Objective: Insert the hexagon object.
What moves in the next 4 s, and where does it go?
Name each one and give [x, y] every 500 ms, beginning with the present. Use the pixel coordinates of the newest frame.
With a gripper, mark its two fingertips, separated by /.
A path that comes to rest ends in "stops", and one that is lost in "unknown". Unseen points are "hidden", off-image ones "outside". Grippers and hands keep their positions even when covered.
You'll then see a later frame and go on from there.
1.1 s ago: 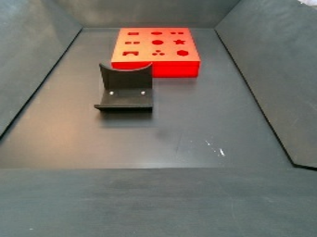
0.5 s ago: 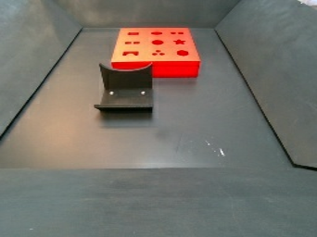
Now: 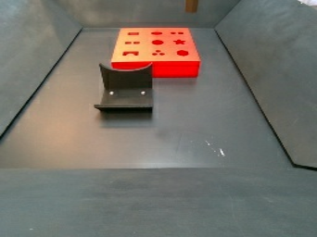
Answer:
brown hexagonal peg: [192, 4] [190, 13] [188, 23] [186, 32] [185, 34] [185, 35] [186, 37] [186, 42] [187, 46]
robot gripper: outside outside [181, 22]/[196, 22] [180, 27]/[195, 28] [178, 29]/[193, 30] [178, 30]/[194, 31] [179, 32]/[194, 33] [180, 38]/[194, 39] [181, 43]/[196, 43]

